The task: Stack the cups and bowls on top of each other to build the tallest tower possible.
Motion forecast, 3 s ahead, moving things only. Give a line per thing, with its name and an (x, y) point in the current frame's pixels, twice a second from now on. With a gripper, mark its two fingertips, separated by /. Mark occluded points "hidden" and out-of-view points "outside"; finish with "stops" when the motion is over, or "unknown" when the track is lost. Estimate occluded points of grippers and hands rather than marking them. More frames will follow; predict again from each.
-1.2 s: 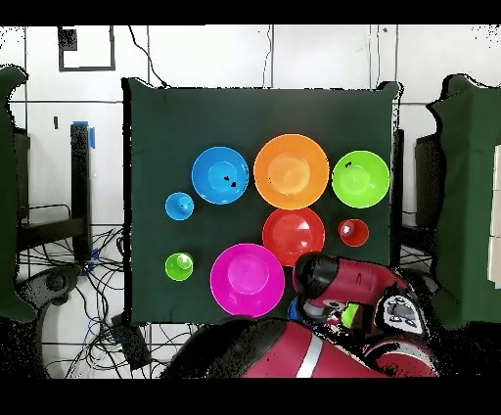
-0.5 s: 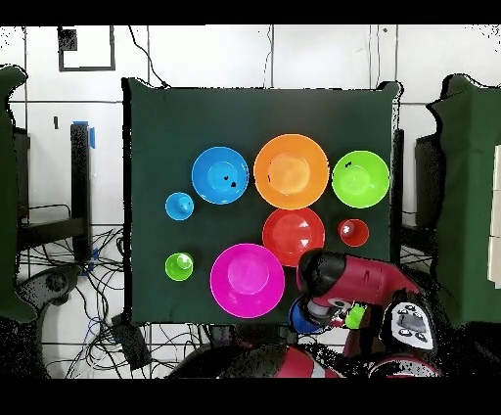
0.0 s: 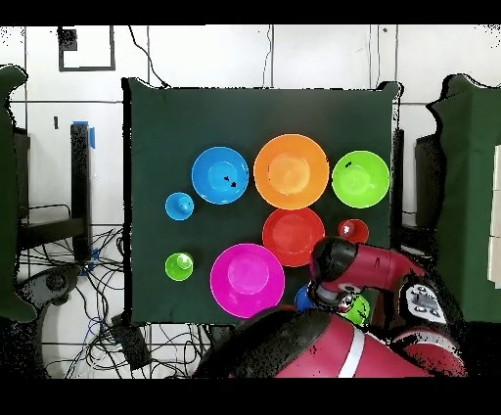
dark blue cup: (313, 301) (311, 293) (308, 292) (306, 291) (305, 289) (304, 286) (305, 284)
gripper: (328, 310)/(328, 310) (325, 301)/(325, 301) (322, 299)/(322, 299) (323, 296)/(323, 296) (322, 297)/(322, 297) (322, 293)/(322, 293) (323, 286)/(323, 286)

